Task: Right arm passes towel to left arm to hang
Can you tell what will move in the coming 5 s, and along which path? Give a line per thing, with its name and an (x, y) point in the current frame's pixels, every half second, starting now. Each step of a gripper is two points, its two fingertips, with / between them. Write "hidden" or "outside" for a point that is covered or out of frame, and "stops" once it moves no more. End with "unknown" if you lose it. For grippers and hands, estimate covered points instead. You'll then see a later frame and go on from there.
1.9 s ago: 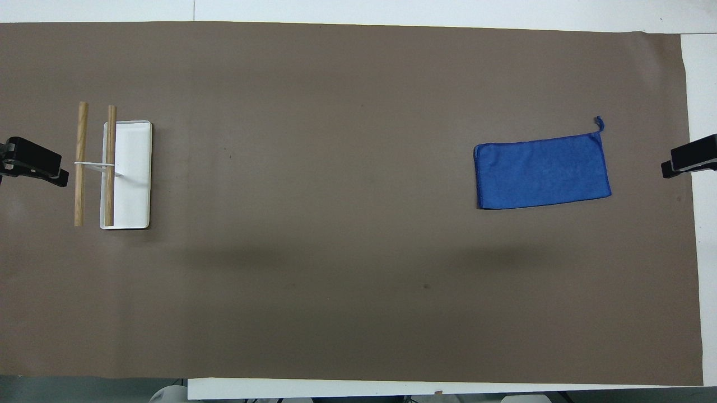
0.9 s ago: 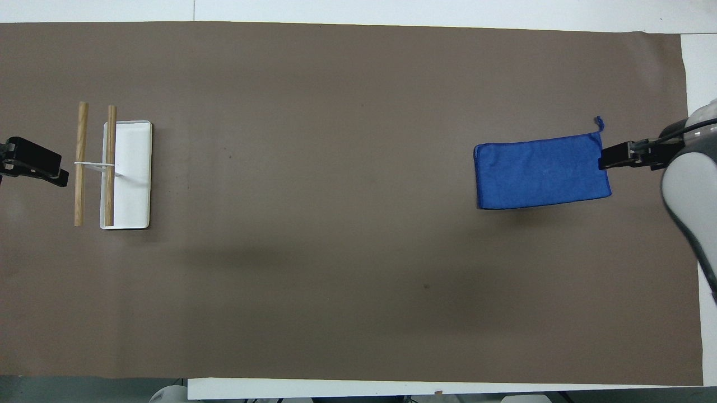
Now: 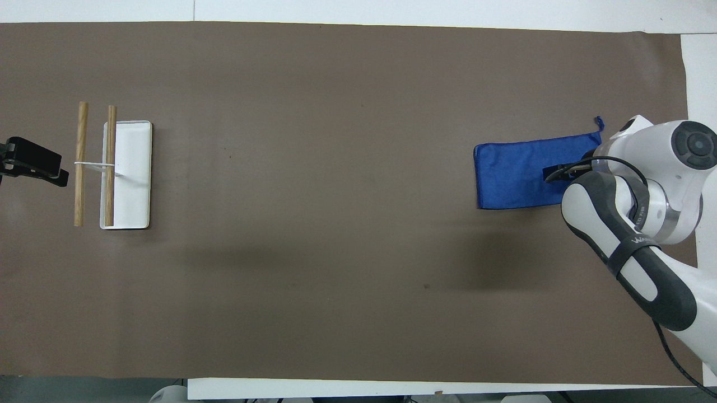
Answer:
blue towel: (542, 171) (542, 171) (540, 174) (522, 174) (449, 177) (337, 180) (248, 170) (195, 165) (197, 165) (196, 164) (179, 167)
robot's left gripper: (59, 179)/outside (59, 179)/outside (59, 179)/outside (59, 179)/outside (52, 177)/outside (106, 144)/(72, 189) (163, 164)/(153, 217) (174, 164)/(173, 217) (180, 174)/(181, 197) (178, 178)/(178, 179) (172, 164)/(172, 166)
robot's right gripper: (584, 172)/(546, 175) (573, 173)/(542, 176) (557, 173)/(553, 173) (541, 167)/(539, 167) (461, 162)/(459, 162) (349, 165)/(348, 164) (255, 154)/(254, 151) (219, 147)/(218, 144) (218, 146)/(217, 143) (218, 145)/(217, 143) (223, 158)/(216, 129)

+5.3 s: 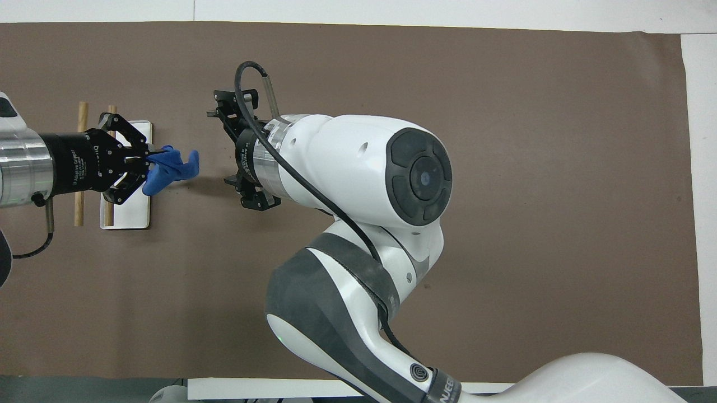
blue towel: (168, 169) (197, 194) (147, 181) (137, 168) (120, 154) (106, 141) (93, 138) (85, 139) (89, 148) (95, 157) (93, 159)
robot's left gripper: (164, 153)/(164, 155) (151, 163)/(150, 164) (114, 155)/(113, 156) (103, 137)/(102, 137) (79, 114)/(78, 115) (58, 98)/(57, 99) (30, 94)/(29, 94) (15, 96)/(14, 96) (16, 121)/(13, 119) (25, 145)/(20, 142) (11, 155)/(10, 154)
robot's right gripper: (230, 173)/(215, 116) (285, 162)/(246, 120) (454, 147)/(403, 137) (611, 152)/(554, 148) (662, 153)/(606, 148) (647, 153)/(594, 147) (652, 159)/(598, 153) stops

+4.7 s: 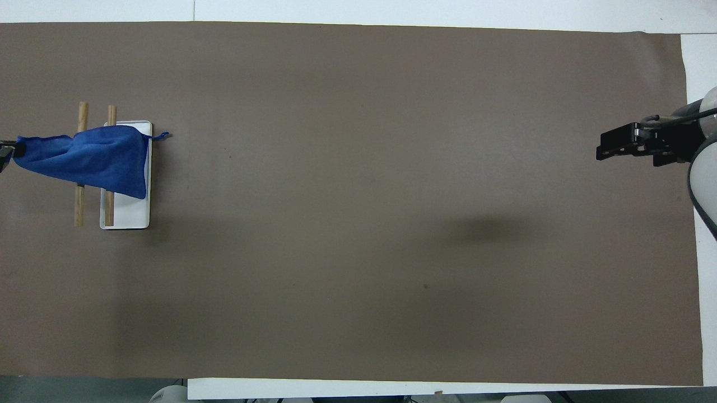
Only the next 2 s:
robot's left gripper: (18, 148)/(16, 147) outside outside (5, 149)/outside (52, 169)/outside

